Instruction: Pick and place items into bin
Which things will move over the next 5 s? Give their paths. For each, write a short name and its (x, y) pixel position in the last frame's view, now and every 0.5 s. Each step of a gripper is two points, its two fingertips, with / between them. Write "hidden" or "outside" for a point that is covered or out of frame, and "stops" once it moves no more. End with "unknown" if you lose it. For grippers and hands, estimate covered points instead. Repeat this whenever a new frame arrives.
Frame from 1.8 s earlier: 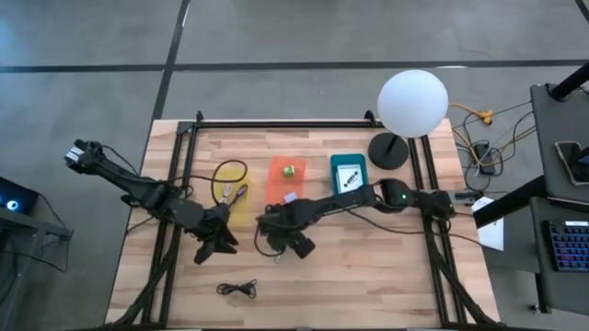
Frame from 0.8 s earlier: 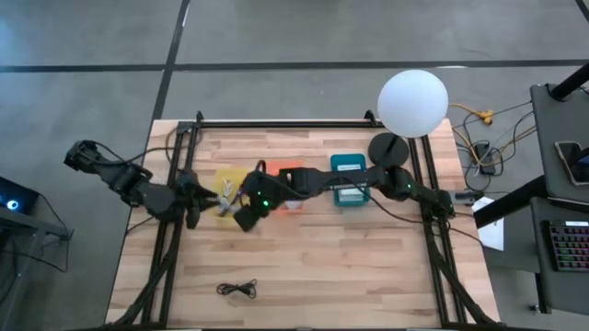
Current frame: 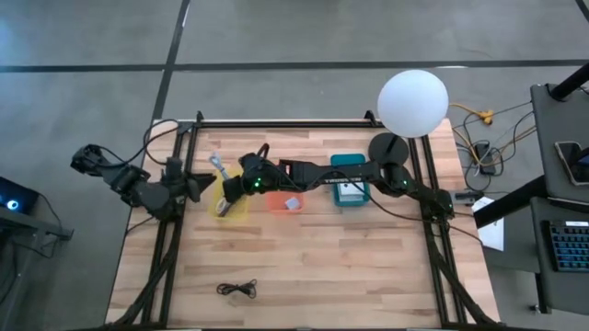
light blue bundled cable: (221, 168) (218, 175) (215, 187) (220, 196) (230, 198) stops
black bundled cable: (237, 289) (237, 289) (237, 289) (237, 289) (237, 289) (237, 289) (237, 289) (237, 289) (236, 284) (231, 259) (227, 231)
robot's left gripper: (214, 177)/(217, 179) (222, 177)/(224, 178) (223, 178)/(223, 178) (218, 187)/(221, 188) (224, 190)/(228, 196) (233, 221)/(231, 228) (218, 267)/(217, 272) (229, 281)/(228, 293) (234, 280)/(235, 294) (238, 279)/(239, 281) (230, 223)/(231, 223)
robot's right gripper: (227, 184)/(227, 184) (223, 191)/(224, 190) (226, 205)/(231, 204) (227, 231)/(235, 227) (252, 266)/(254, 256) (251, 271)/(250, 259) (261, 271)/(265, 259) (282, 283)/(283, 270) (290, 287)/(290, 274) (289, 287)/(290, 273) (288, 269)/(297, 260)

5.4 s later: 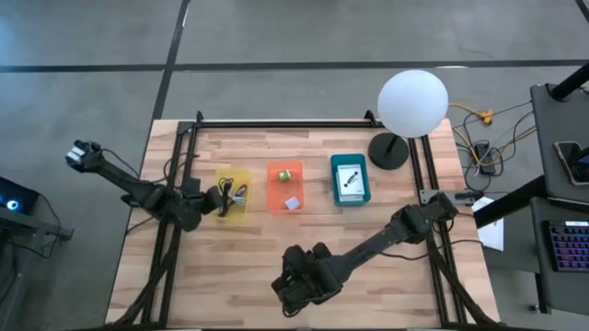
black bundled cable: (225, 197) (239, 199) stops
robot's left gripper: (226, 198)/(227, 197) (227, 198)/(233, 195) (234, 215)/(228, 224) (222, 222)/(211, 231) (232, 215)/(220, 227) (225, 185)/(217, 197) (220, 182)/(218, 194) (230, 193)/(229, 205) (232, 190)/(231, 202) (233, 181)/(233, 192) (233, 180)/(233, 191)
robot's right gripper: (287, 268)/(296, 260) (287, 268)/(296, 260) (267, 283)/(274, 272) (299, 241)/(304, 229) (320, 227)/(322, 219) (345, 215)/(345, 208) (354, 217)/(353, 210) (357, 219)/(357, 212) (369, 214)/(368, 208) (373, 191)/(373, 187) (373, 187)/(372, 183)

